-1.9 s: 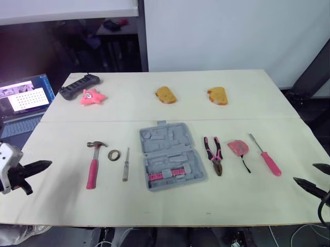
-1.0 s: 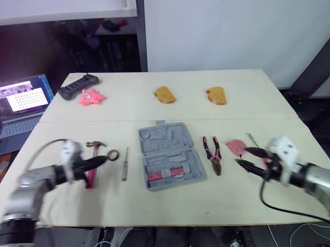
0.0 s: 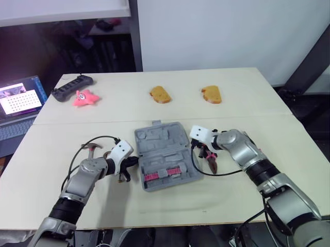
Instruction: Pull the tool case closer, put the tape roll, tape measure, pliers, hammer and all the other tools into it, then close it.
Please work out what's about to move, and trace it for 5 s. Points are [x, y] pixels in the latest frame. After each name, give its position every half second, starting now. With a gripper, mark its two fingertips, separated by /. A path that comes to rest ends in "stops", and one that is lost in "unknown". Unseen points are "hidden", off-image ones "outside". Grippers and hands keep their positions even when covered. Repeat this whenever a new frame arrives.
gray plastic tool case: [168, 156] [165, 169] [162, 182] [163, 187] [165, 191] [167, 194] [168, 197] stops
left gripper: [140, 159]/[140, 161] [138, 168]/[138, 169] [136, 177]/[136, 178] [138, 179]/[137, 181] [140, 182]/[139, 184] [141, 186]/[140, 187] [141, 189]/[141, 191] [142, 193]/[142, 195] [102, 183]/[107, 187] [61, 172]/[73, 180] [45, 163]/[58, 175]
right gripper: [191, 143]/[192, 141] [188, 159]/[190, 157] [186, 175]/[187, 173] [188, 181]/[190, 179] [191, 186]/[193, 184] [193, 188]/[194, 186] [194, 191]/[196, 189] [196, 193]/[197, 191] [231, 193]/[238, 185] [265, 193]/[279, 180] [270, 191]/[285, 172]

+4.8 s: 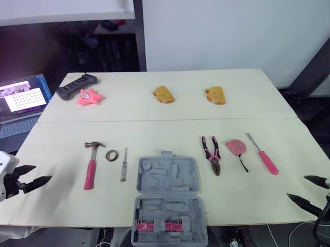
black tape roll: [112, 155] [112, 155] [112, 155] [112, 155] [110, 155] [109, 155] [120, 153] [140, 154] [145, 162] stops
left gripper: [37, 166]/[53, 176] [59, 159]/[67, 173] [81, 152]/[82, 170] [98, 149]/[94, 169] [106, 151]/[104, 170] [111, 153]/[110, 167] [122, 153]/[122, 158] [142, 155]/[140, 160] [146, 162]/[144, 168] stops
right gripper: [286, 193]/[303, 177] [246, 186]/[259, 165] [206, 179]/[214, 154] [181, 174]/[187, 147] [177, 172]/[184, 147] [175, 171]/[183, 147] [174, 171]/[182, 147] [172, 169]/[181, 145] stops

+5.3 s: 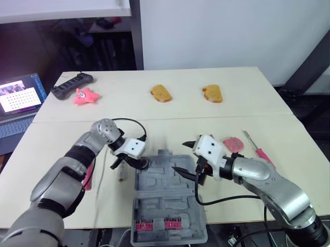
left gripper: [144, 164]/[142, 169] [146, 163]/[142, 170] [148, 155]/[137, 173] [148, 154]/[146, 167] [150, 153]/[148, 168] [148, 158]/[148, 168] [148, 160]/[148, 168] [119, 162]/[122, 172] [70, 166]/[78, 177] [67, 166]/[76, 181] [96, 163]/[102, 183]
right gripper: [171, 166]/[181, 144] [171, 167]/[182, 145] [171, 167]/[182, 145] [172, 167]/[183, 145] [172, 166]/[183, 145] [172, 166]/[183, 144] [172, 165]/[183, 144] [201, 168]/[214, 149] [248, 173]/[266, 157] [257, 173]/[276, 159] [241, 169]/[259, 158]

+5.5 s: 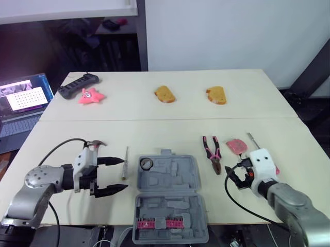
pink tape measure: [236, 146] [236, 146] [234, 145] [236, 153] [230, 201] [227, 207] [226, 207] [226, 207] [226, 208] [216, 198] [193, 172]
left gripper: [125, 161]/[128, 185] [135, 164]/[138, 191] [136, 166]/[139, 194] [137, 165]/[140, 193] [139, 167]/[141, 195] [140, 166]/[142, 194] [139, 168]/[140, 196] [137, 170]/[137, 199] [135, 170]/[136, 200] [134, 166]/[135, 196] [133, 161]/[135, 189]
right gripper: [225, 166]/[241, 157] [225, 159]/[241, 153] [230, 151]/[239, 147] [235, 161]/[240, 155] [230, 212]/[236, 205] [224, 220]/[239, 212] [225, 220]/[234, 206] [228, 221]/[225, 198] [227, 221]/[220, 195] [214, 208]/[210, 188] [191, 182]/[190, 165]

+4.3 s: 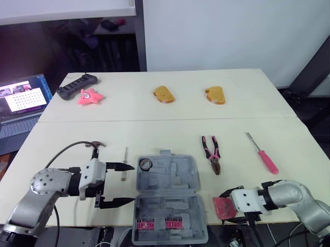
pink tape measure: [225, 208] [202, 182] [184, 163] [181, 165] [179, 166] [179, 165] [179, 165] [180, 166] [181, 168] stops
left gripper: [135, 168]/[136, 199] [133, 163]/[135, 191] [132, 160]/[134, 186] stops
right gripper: [223, 219]/[219, 197] [200, 192]/[198, 174] [182, 172]/[181, 157] [181, 174]/[181, 157] [180, 175]/[180, 156] [179, 172]/[180, 156] [179, 169]/[180, 156] [179, 169]/[180, 158] [178, 172]/[180, 162] [179, 173]/[181, 162] [180, 172]/[183, 162]

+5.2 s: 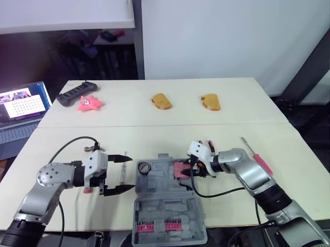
left gripper: [133, 159]/[135, 186] [132, 158]/[134, 185] [132, 157]/[134, 184] [132, 157]/[135, 183] [132, 156]/[135, 182] [132, 156]/[135, 181] [131, 156]/[134, 182] [131, 157]/[134, 183] [113, 160]/[119, 183] [70, 164]/[82, 182] [53, 163]/[67, 179]
right gripper: [180, 172]/[183, 162] [180, 174]/[184, 164] [181, 176]/[184, 165] [181, 177]/[182, 165] [180, 170]/[182, 159] [180, 163]/[182, 152] [182, 169]/[184, 158] [182, 171]/[184, 161] [197, 176]/[202, 165] [236, 187]/[247, 173] [246, 188]/[261, 172]

